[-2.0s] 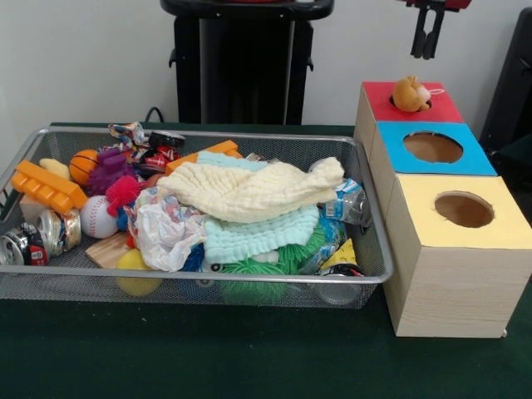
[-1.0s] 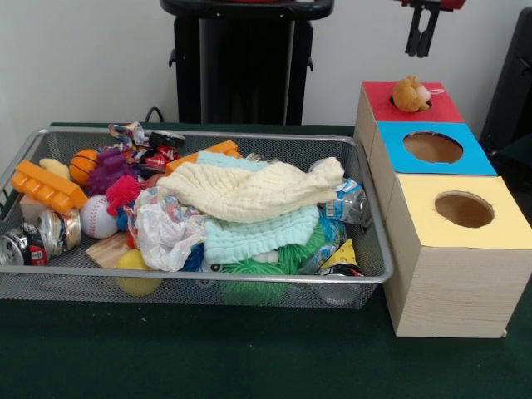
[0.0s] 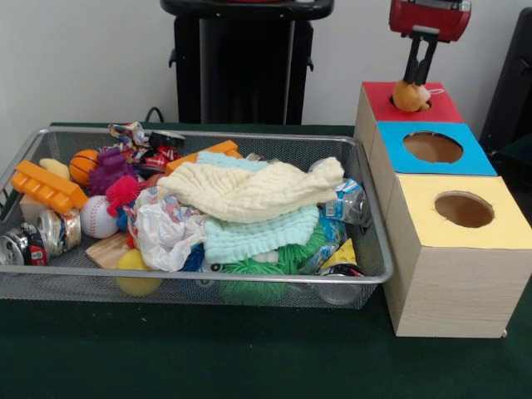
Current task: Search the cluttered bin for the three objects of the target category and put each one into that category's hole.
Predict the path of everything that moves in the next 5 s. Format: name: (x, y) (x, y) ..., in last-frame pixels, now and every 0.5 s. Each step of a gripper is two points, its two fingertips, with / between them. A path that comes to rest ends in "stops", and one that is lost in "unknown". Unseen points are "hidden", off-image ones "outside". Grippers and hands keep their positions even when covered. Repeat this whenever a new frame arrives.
gripper: (409, 82)/(409, 82) (405, 86)/(405, 86) (404, 89)/(404, 89) (404, 97)/(404, 97) (400, 104)/(400, 104) (396, 119)/(396, 119) (388, 128)/(388, 128) (409, 88)/(409, 88) (421, 54)/(421, 54) (361, 79)/(361, 79) (319, 89)/(319, 89)

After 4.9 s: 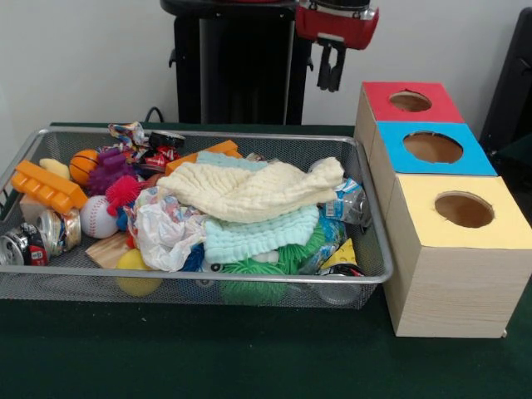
gripper: (323, 87)/(323, 87) (301, 103)/(301, 103) (267, 115)/(267, 115) (236, 110)/(236, 110) (250, 110)/(250, 110) (259, 99)/(259, 99) (248, 97)/(248, 97) (247, 97)/(247, 97) stops

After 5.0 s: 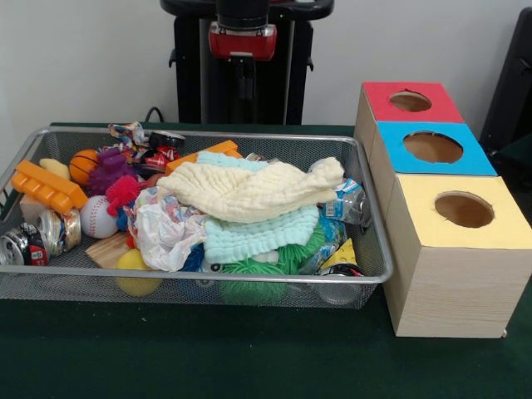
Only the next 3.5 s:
gripper: (243, 96)/(243, 96) (229, 96)/(229, 96) (227, 97)/(222, 97) (235, 98)/(210, 97) (239, 100)/(214, 100) (248, 129)/(224, 128) (245, 147)/(221, 147) (247, 155)/(224, 155)

